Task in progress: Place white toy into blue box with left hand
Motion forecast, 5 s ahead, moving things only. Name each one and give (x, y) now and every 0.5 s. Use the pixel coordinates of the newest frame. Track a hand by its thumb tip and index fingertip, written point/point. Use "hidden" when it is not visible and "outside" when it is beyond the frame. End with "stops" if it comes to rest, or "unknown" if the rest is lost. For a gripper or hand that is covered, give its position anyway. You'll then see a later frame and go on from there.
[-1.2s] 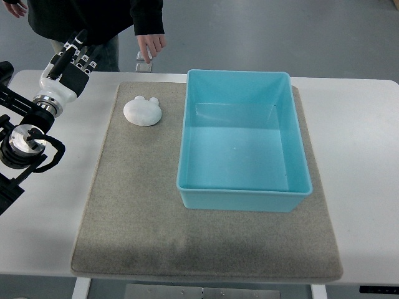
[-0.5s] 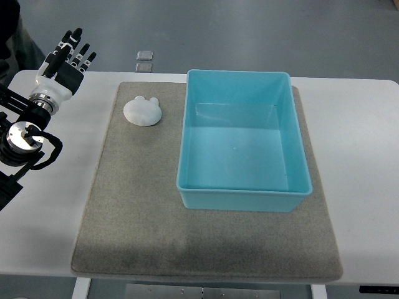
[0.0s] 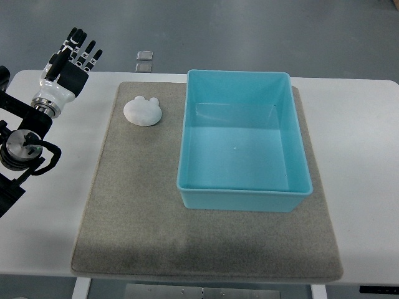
white plush toy: (143, 111) (143, 111) (143, 111) (143, 111) (143, 111) (143, 111) (143, 111) (143, 111) (143, 111) (144, 110) (151, 86)
black and white robot left hand: (81, 30)/(75, 29) (87, 37)/(81, 34) (99, 45)/(90, 35) (122, 58)/(108, 19) (112, 61)/(108, 13) (121, 84)/(122, 39) (129, 107)/(137, 65) (138, 124)/(149, 85) (145, 130)/(156, 92) (148, 125)/(155, 95) (158, 95)/(158, 74)

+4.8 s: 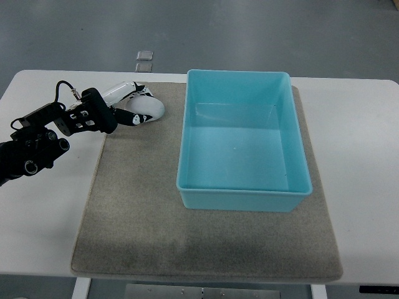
white plush toy: (145, 108) (160, 52) (206, 101) (232, 131) (231, 138) (231, 145) stops
black and white robot left hand: (152, 117)/(154, 98) (168, 61)/(166, 38) (212, 112)/(216, 88) (226, 125)/(228, 98) (202, 89)/(193, 59) (177, 53)/(157, 19) (133, 33)/(117, 18) (108, 31)/(99, 31) (105, 38)/(98, 39) (102, 41)/(95, 42) (96, 35)/(90, 36)

